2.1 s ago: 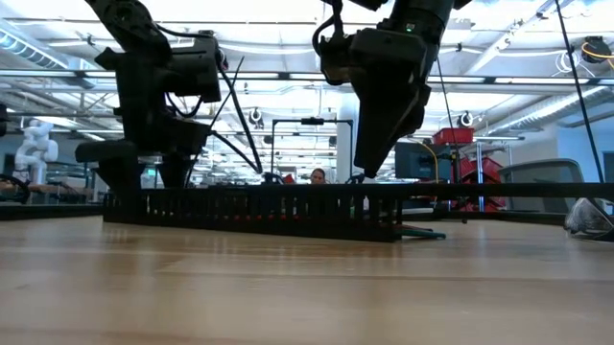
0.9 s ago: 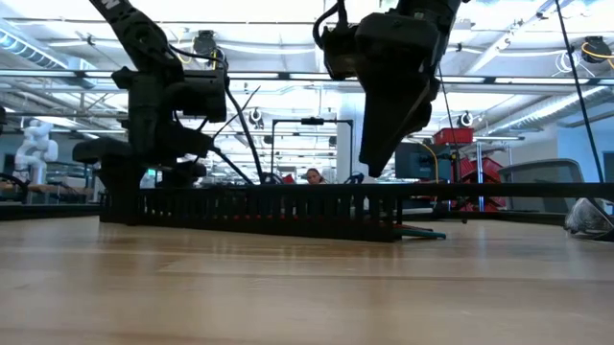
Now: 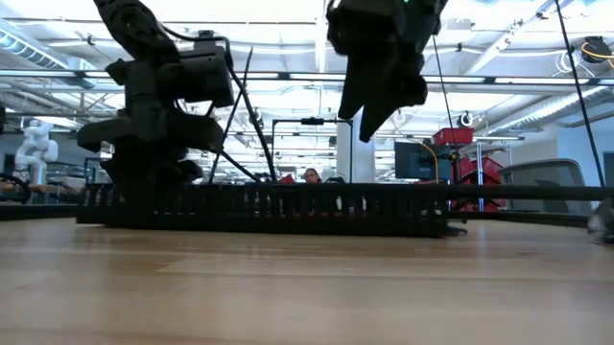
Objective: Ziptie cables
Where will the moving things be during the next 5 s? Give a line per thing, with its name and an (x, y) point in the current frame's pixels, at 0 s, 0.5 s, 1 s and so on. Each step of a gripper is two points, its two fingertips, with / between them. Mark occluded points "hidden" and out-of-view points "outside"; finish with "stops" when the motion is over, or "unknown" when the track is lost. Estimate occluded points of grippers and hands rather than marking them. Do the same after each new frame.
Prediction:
black zip tie: (228, 127) (241, 122) (242, 124) (242, 121) (242, 121) (243, 121) (243, 122) (241, 121) stops
robot's left gripper: (157, 243)/(134, 241) (168, 243)/(149, 242) (171, 242)/(154, 242) (174, 241)/(159, 243) (175, 241)/(160, 243) (176, 241)/(161, 243) (176, 241)/(160, 243) (169, 242)/(153, 244) stops
robot's right gripper: (344, 115)/(363, 136) (342, 141)/(358, 159) (346, 150)/(351, 156) (345, 168)/(345, 168) (317, 160)/(317, 160) (315, 179)/(315, 179) (343, 190)/(343, 190) (370, 198)/(370, 198) (384, 202)/(384, 202) (387, 202)/(387, 202) (359, 198)/(359, 198)

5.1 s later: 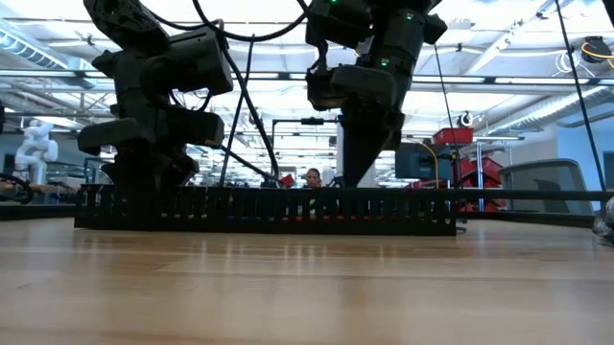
black zip tie: (236, 120) (236, 120) (237, 120) (238, 120) (238, 120) (239, 120) (240, 120) (242, 124) (243, 135) (243, 144) (249, 146)
robot's left gripper: (166, 243)/(149, 245) (170, 242)/(154, 245) (172, 241)/(157, 244) (174, 240)/(159, 244) (174, 241)/(159, 244) (175, 241)/(159, 244) (175, 240)/(160, 244) (178, 240)/(160, 242) (185, 217)/(161, 218) (285, 156)/(278, 133) (290, 194)/(283, 189)
robot's right gripper: (352, 195)/(352, 195) (328, 188)/(328, 188) (311, 195)/(311, 195) (299, 164)/(299, 164) (361, 170)/(361, 170) (346, 189)/(346, 189) (330, 187)/(330, 187) (338, 138)/(338, 138) (343, 138)/(343, 138) (383, 100)/(383, 100) (413, 56)/(413, 56)

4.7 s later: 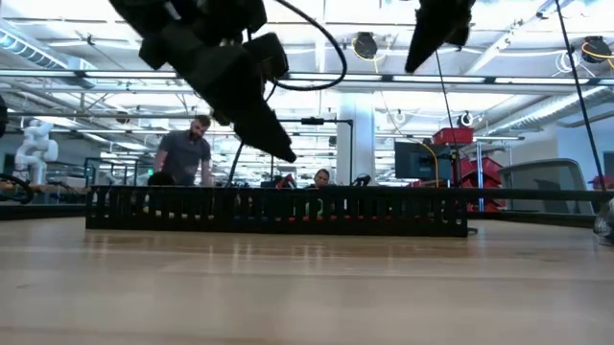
black zip tie: (242, 145) (254, 147) (273, 151) (281, 154) (285, 154) stops
robot's left gripper: (293, 160)/(288, 146) (297, 191)/(295, 187) (304, 204)/(306, 204) (312, 201)/(314, 201) (319, 203)/(320, 202) stops
robot's right gripper: (406, 73)/(406, 73) (412, 58)/(412, 58) (410, 58)/(410, 58) (404, 54)/(404, 54) (402, 52)/(402, 52) (382, 59)/(382, 59) (373, 145)/(373, 145) (359, 163)/(359, 163) (343, 176)/(343, 176) (362, 177)/(362, 177) (379, 177)/(380, 177)

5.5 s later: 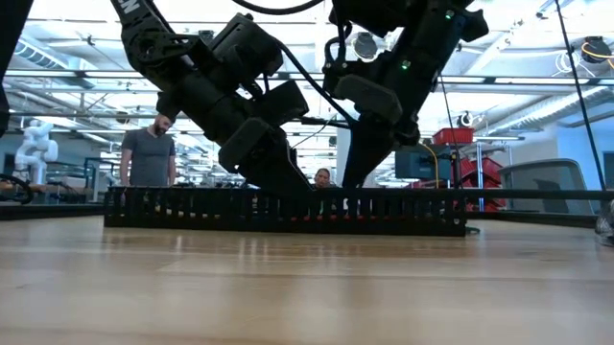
black zip tie: (288, 153) (289, 153) (273, 139) (257, 133) (250, 134) (239, 146) (234, 142) (234, 140) (235, 140) (234, 135) (235, 134)
robot's left gripper: (319, 202)/(318, 204) (320, 202)/(318, 204) (306, 209)/(294, 215) (249, 159)/(226, 154) (182, 202)/(144, 206) (166, 221)/(133, 224) (159, 231)/(133, 234) (158, 231)/(139, 234) (155, 232)/(135, 235) (157, 232)/(136, 236) (163, 229)/(143, 235)
robot's right gripper: (347, 190)/(347, 190) (346, 191)/(346, 191) (346, 191)/(346, 191) (346, 190)/(346, 190) (345, 189)/(345, 189) (344, 189)/(344, 189) (344, 184)/(344, 184) (336, 168)/(336, 168) (391, 174)/(391, 174) (380, 170)/(380, 170) (385, 178)/(385, 178)

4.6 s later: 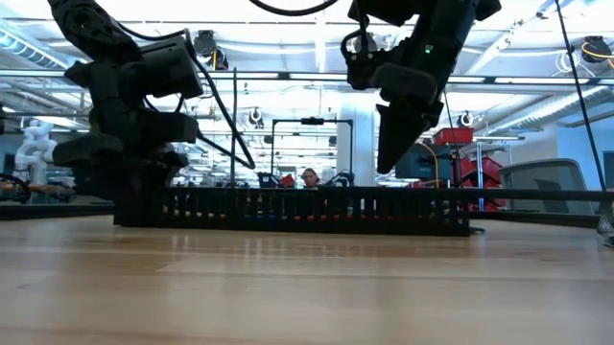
black zip tie: (234, 134) (235, 134) (235, 134) (236, 133) (236, 133) (236, 133) (236, 133) (236, 136) (239, 138) (247, 135) (261, 133)
robot's left gripper: (157, 231)/(136, 236) (163, 229)/(143, 235) (162, 230)/(142, 235) (161, 230)/(141, 235) (161, 230)/(140, 235) (160, 230)/(139, 235) (160, 230)/(139, 235) (161, 230)/(139, 235) (156, 226)/(124, 230) (211, 169)/(186, 164) (266, 205)/(242, 211)
robot's right gripper: (381, 170)/(381, 170) (384, 178)/(384, 178) (364, 198)/(364, 198) (332, 206)/(332, 206) (306, 171)/(306, 171) (365, 172)/(365, 172) (345, 204)/(345, 204) (319, 179)/(319, 179) (319, 142)/(319, 142) (333, 139)/(333, 139) (380, 106)/(380, 106)

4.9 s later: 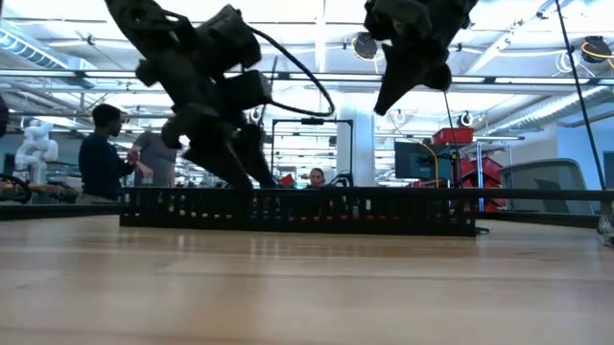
black zip tie: (259, 131) (267, 139) (271, 149) (277, 155) (284, 157) stops
robot's left gripper: (269, 189)/(247, 194) (291, 192)/(273, 195) (311, 199)/(298, 199) (317, 204)/(307, 204) (319, 212)/(313, 211) stops
robot's right gripper: (377, 112)/(377, 112) (383, 103)/(383, 103) (383, 103)/(383, 103) (382, 103)/(382, 103) (376, 98)/(376, 98) (376, 101)/(376, 101) (357, 145)/(357, 145) (350, 163)/(350, 163) (381, 178)/(381, 178) (434, 174)/(434, 174) (464, 173)/(464, 173)

